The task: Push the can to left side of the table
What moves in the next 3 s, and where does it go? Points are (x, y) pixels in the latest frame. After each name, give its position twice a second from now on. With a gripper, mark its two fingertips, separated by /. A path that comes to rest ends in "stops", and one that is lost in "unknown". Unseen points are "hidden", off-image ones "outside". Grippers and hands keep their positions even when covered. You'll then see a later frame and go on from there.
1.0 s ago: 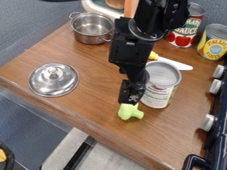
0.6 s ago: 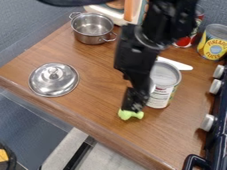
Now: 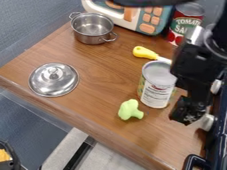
can with white nutrition label: (160, 84) (158, 84) (148, 82) (132, 75) (113, 65) (89, 55) (65, 45)
silver pot lid: (54, 79) (54, 79) (54, 79) (54, 79) (54, 79) (51, 80) (41, 78)
black robot gripper: (178, 122)/(179, 118) (184, 114)/(185, 110) (163, 112)/(165, 109) (144, 99)/(146, 96) (123, 85)/(125, 82) (98, 71)/(101, 68) (76, 58)/(78, 55)

